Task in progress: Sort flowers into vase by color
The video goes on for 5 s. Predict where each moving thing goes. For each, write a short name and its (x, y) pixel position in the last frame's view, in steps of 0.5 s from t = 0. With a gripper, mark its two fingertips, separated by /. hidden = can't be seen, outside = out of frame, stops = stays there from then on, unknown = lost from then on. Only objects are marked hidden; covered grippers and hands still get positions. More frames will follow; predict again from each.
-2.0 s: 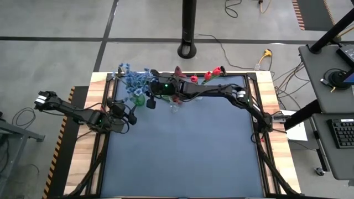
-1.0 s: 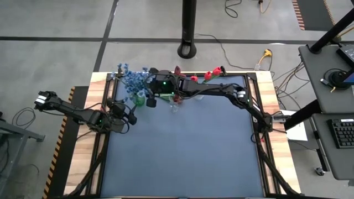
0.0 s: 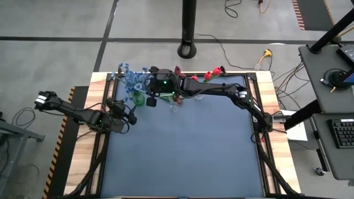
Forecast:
robot's left gripper: (129, 98)/(136, 105) (129, 98)/(136, 105) (129, 99)/(136, 105) (127, 99)/(135, 104) (129, 97)/(137, 102) (131, 94)/(139, 99) (134, 93)/(142, 98) (134, 91)/(142, 96) (136, 92)/(142, 96) stops

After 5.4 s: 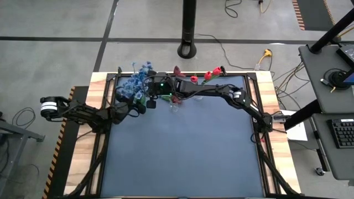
robot's left gripper: (137, 92)/(142, 95) (137, 92)/(142, 95) (136, 91)/(143, 95) (135, 92)/(142, 96) (133, 92)/(141, 97) (133, 92)/(141, 96) (133, 91)/(141, 96) (132, 93)/(140, 97) stops
robot's right gripper: (137, 90)/(137, 90) (138, 92)/(138, 89) (138, 93)/(138, 86) (139, 94)/(139, 84) (139, 93)/(140, 83) (139, 94)/(140, 83) (138, 94)/(139, 83) (140, 94)/(141, 81) (142, 93)/(143, 81) (143, 92)/(144, 80) (144, 91)/(145, 79)

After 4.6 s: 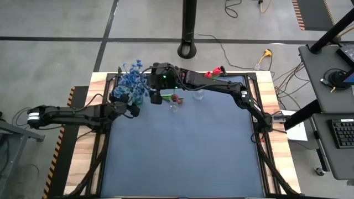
robot's left gripper: (130, 94)/(137, 99) (130, 93)/(137, 99) (130, 91)/(137, 97) (131, 95)/(138, 101) (131, 98)/(140, 106) (130, 104)/(139, 111) (127, 107)/(135, 114) (123, 108)/(131, 115) (121, 113)/(129, 120) (114, 127)/(121, 132) (114, 119)/(118, 125)
robot's right gripper: (143, 92)/(144, 79) (144, 91)/(145, 78) (145, 89)/(147, 76) (146, 89)/(147, 76) (146, 89)/(147, 76) (146, 89)/(147, 76) (145, 89)/(147, 76) (149, 86)/(152, 73) (151, 84)/(154, 72) (156, 85)/(159, 72) (175, 90)/(179, 78)

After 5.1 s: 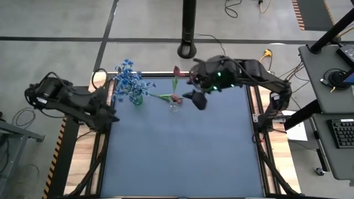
robot's left gripper: (116, 113)/(120, 121) (142, 117)/(145, 132) (149, 141)/(151, 156) (156, 148)/(158, 162) (157, 132)/(161, 144) (153, 121)/(161, 131) (154, 113)/(160, 121) (161, 114)/(164, 123) (159, 111)/(162, 117) (160, 116)/(162, 121) (158, 116)/(160, 122)
robot's right gripper: (182, 96)/(185, 84) (201, 130)/(202, 118) (193, 130)/(193, 119) (186, 118)/(190, 110) (187, 117)/(192, 109) (187, 117)/(192, 109) (189, 115)/(193, 107) (190, 111)/(194, 103) (190, 111)/(194, 103) (189, 113)/(193, 105) (190, 120)/(192, 112)

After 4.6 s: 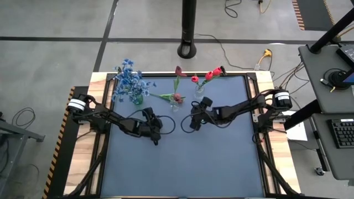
robot's left gripper: (159, 116)/(161, 122) (158, 116)/(159, 122) (157, 118)/(159, 123) (151, 118)/(153, 123) stops
robot's right gripper: (190, 114)/(194, 106) (188, 119)/(190, 111) (186, 111)/(188, 103) (184, 108)/(184, 100) (183, 105)/(182, 97) stops

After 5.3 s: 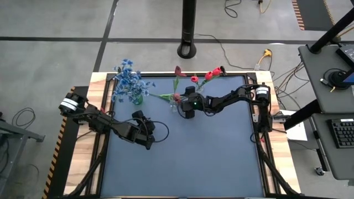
robot's right gripper: (181, 103)/(181, 95) (181, 105)/(181, 98) (181, 105)/(181, 99) (180, 103)/(181, 98) (180, 103)/(180, 100) (180, 102)/(180, 100) (181, 103)/(181, 101) (183, 103)/(183, 101) stops

